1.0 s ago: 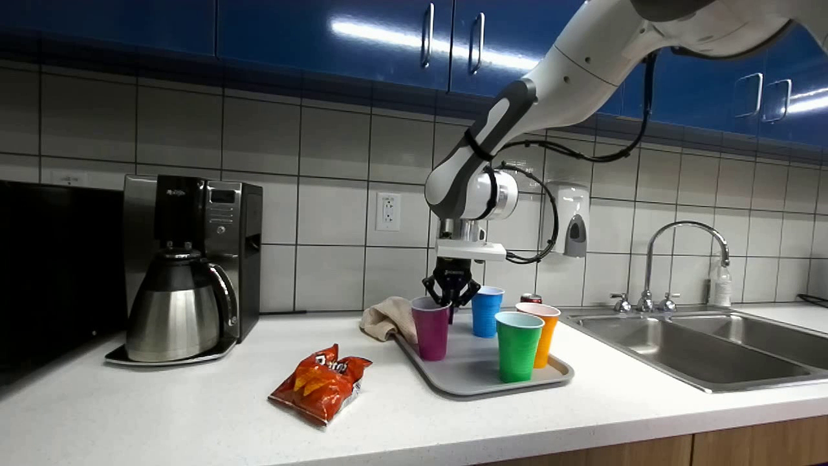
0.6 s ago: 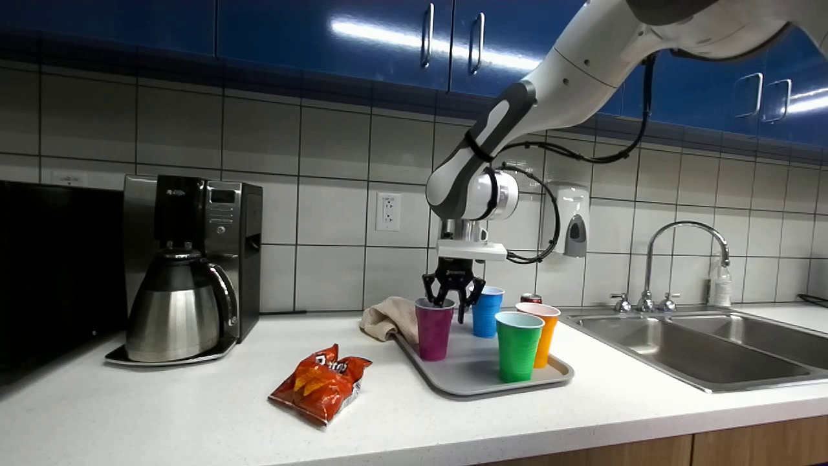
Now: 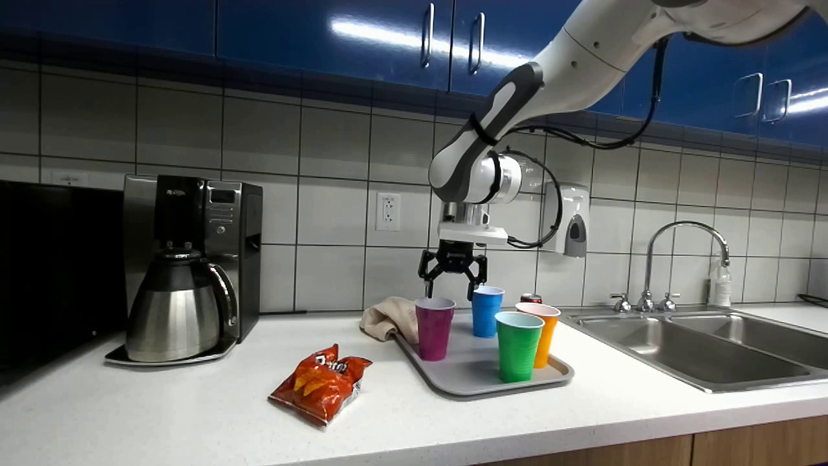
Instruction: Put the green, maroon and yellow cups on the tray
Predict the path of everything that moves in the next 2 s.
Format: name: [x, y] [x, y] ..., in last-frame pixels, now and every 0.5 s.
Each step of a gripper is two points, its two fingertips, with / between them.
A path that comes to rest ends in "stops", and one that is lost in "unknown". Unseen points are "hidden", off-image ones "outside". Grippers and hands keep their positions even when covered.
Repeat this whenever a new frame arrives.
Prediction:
gripper: [468, 299]/[432, 298] [472, 288]/[436, 286] [485, 287]/[448, 288] [503, 284]/[465, 285] [526, 278]/[488, 280]

